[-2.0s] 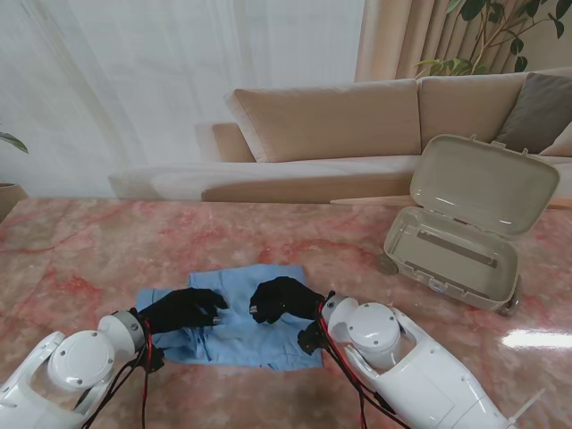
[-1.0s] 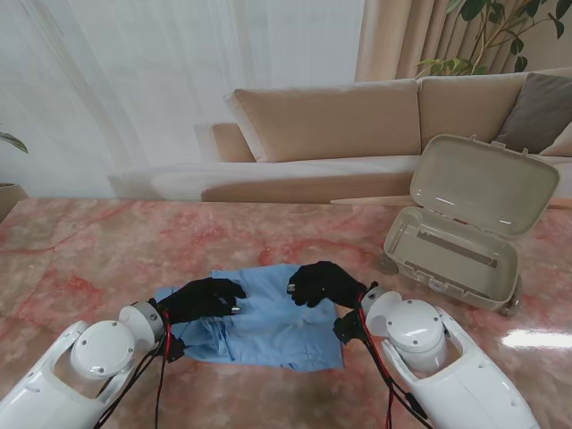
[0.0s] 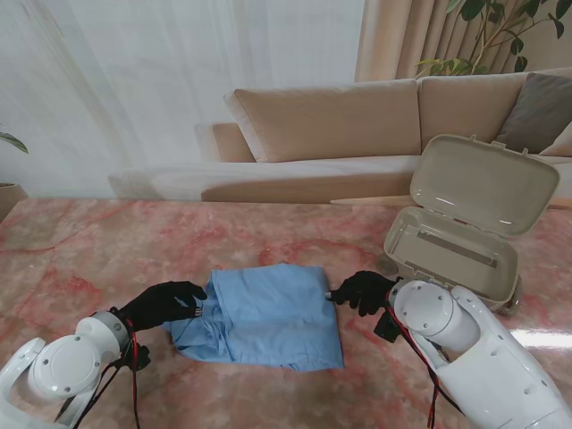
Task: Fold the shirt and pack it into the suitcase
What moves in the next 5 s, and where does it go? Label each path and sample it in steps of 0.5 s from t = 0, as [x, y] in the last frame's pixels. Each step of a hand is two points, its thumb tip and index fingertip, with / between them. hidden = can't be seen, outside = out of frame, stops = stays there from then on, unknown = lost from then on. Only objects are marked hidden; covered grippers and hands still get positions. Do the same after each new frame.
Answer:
light blue shirt: [258, 319] [257, 320] [256, 321] [255, 322] [253, 320] [251, 318] [252, 315] [263, 310] [269, 303] [262, 300] [253, 303]
left hand: [200, 312]/[206, 298] [202, 315]/[208, 300] [203, 317]/[210, 303] [207, 319]/[213, 306] [208, 320]/[214, 307] [197, 315]/[201, 301] [179, 327]/[185, 313] [195, 327]/[202, 314] [212, 322]/[218, 309] [223, 317]/[229, 305] [225, 318]/[230, 305]
right hand: [327, 295]/[336, 302] [320, 304]/[331, 303] [313, 313]/[325, 304] [313, 315]/[323, 299] [312, 313]/[319, 295] [312, 303]/[317, 286] [312, 293]/[316, 278] [317, 283]/[322, 268] [310, 270]/[315, 255] [280, 265]/[286, 250] [241, 271]/[247, 255]

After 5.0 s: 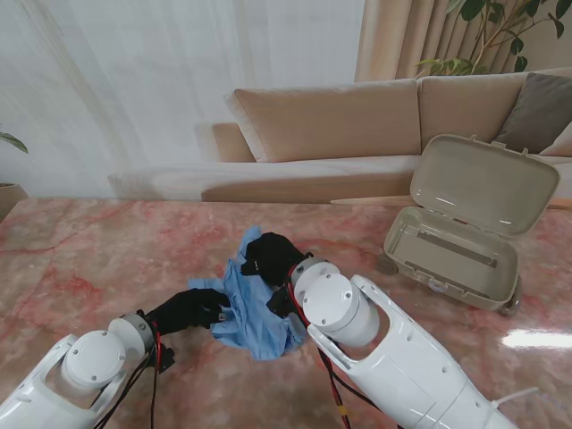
light blue shirt: [253, 303] [252, 300] [249, 301] [248, 302] [248, 303] [248, 304] [248, 304] [248, 304] [247, 305] [247, 307] [244, 312]
left hand: [224, 317]/[230, 305] [231, 324]/[239, 312] [229, 329]/[238, 316] [219, 325]/[227, 309] [206, 315]/[214, 298] [196, 310]/[202, 293] [191, 303]/[198, 286] [209, 283]/[215, 266] [239, 266]/[248, 250] [242, 273]/[251, 260] [235, 282]/[242, 271]
right hand: [241, 271]/[248, 255] [231, 274]/[237, 259] [223, 284]/[227, 268] [219, 289]/[224, 273] [215, 290]/[221, 275] [209, 286]/[218, 290] [214, 281]/[221, 287] [246, 283]/[252, 289] [253, 300]/[258, 307] [245, 316]/[249, 325] [238, 337]/[242, 347]

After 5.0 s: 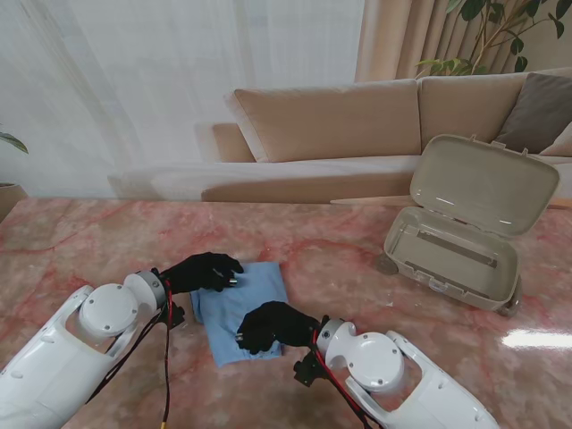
light blue shirt: [244, 312] [246, 312] [246, 312] [246, 312] [246, 314] [248, 320] [254, 328] [261, 335] [263, 337] [265, 338] [265, 343]
left hand: [235, 282]/[242, 271] [237, 283]/[244, 273] [233, 264]/[240, 254] [233, 248]/[239, 240] [234, 262]/[240, 256] [225, 286]/[231, 279] [220, 311]/[227, 304] [219, 315]/[224, 307] [217, 301]/[221, 291] [234, 290]/[238, 282] [248, 291]/[252, 284]
right hand: [238, 337]/[242, 347] [241, 339]/[247, 349] [257, 324]/[260, 332] [267, 330]/[269, 339] [269, 332]/[272, 344] [278, 324]/[281, 336] [291, 314]/[295, 328] [303, 301]/[307, 312] [307, 286]/[312, 294] [292, 282]/[296, 288] [278, 289]/[283, 294]

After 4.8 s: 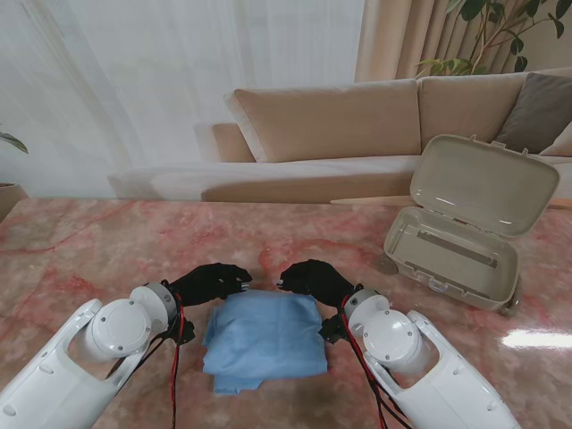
light blue shirt: [265, 340] [266, 348] [266, 354] stops
small beige suitcase: [469, 224] [469, 224] [469, 224] [469, 224] [469, 224] [469, 224] [469, 224] [469, 224] [468, 224] [461, 223] [443, 223]
left hand: [248, 286]/[251, 279] [249, 300]/[254, 294] [248, 302]/[252, 294] [233, 292]/[236, 282] [217, 281]/[220, 270] [213, 281]/[216, 270] [212, 282]/[214, 272] [213, 283]/[215, 273] [212, 283]/[215, 274] stops
right hand: [278, 283]/[283, 289] [278, 299]/[283, 304] [295, 300]/[301, 302] [336, 279]/[344, 268] [378, 257]/[388, 234] [390, 262]/[400, 238] [397, 272]/[407, 249] [397, 271]/[407, 253] [395, 270]/[400, 253] [388, 272]/[390, 255] [374, 278]/[374, 259]

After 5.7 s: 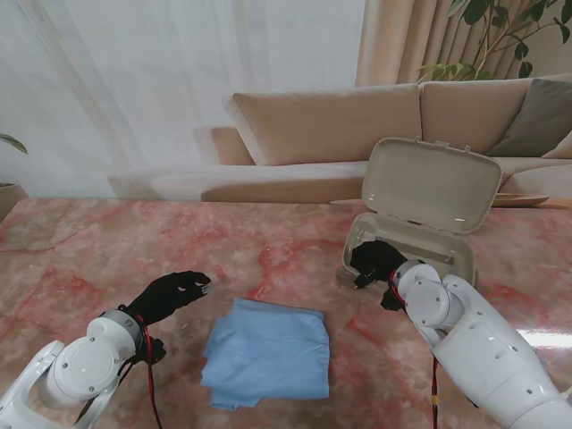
small beige suitcase: [420, 222] [387, 217] [362, 214] [334, 214] [308, 214] [291, 215] [281, 217] [276, 216] stops
left hand: [207, 290]/[210, 281] [207, 291]/[210, 282] [206, 294]/[209, 285] [205, 296]/[208, 287] [202, 299]/[205, 290] [202, 300]/[204, 292] [201, 302]/[203, 293] [200, 303]/[202, 294] [201, 299]/[203, 290] [201, 293]/[204, 284] [202, 287]/[205, 278]
right hand: [356, 285]/[352, 265] [330, 285]/[325, 265] [310, 285]/[305, 265] [289, 289]/[283, 270] [267, 291]/[261, 272] [250, 294]/[244, 276] [239, 296]/[234, 279] [229, 288]/[226, 274] [232, 273]/[232, 263] [240, 257]/[242, 250] [247, 240]/[252, 237]

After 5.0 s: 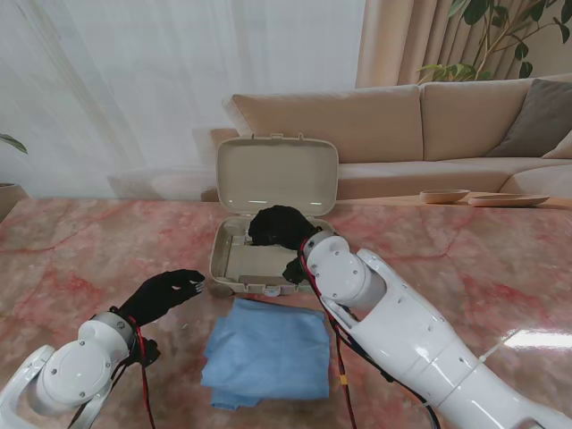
light blue shirt: [266, 353] [266, 353] [266, 353] [267, 354] [268, 365] [276, 379] [276, 379] [276, 380] [274, 382] [274, 384] [279, 385]
left hand: [202, 287]/[205, 278] [223, 291]/[227, 278] [248, 309]/[255, 298] [257, 320]/[262, 307] [262, 332]/[269, 322] [257, 354]/[265, 342] [263, 328]/[265, 312] [272, 342]/[271, 315] [273, 350]/[272, 311] [271, 357]/[275, 316] [264, 365]/[273, 328]
right hand: [247, 240]/[252, 237] [288, 273]/[290, 262] [287, 311]/[290, 299] [282, 330]/[283, 316] [285, 344]/[284, 333] [288, 351]/[286, 340] [286, 341]/[287, 320] [285, 355]/[289, 323] [282, 367]/[288, 326] [284, 371]/[286, 332] [290, 367]/[285, 331]

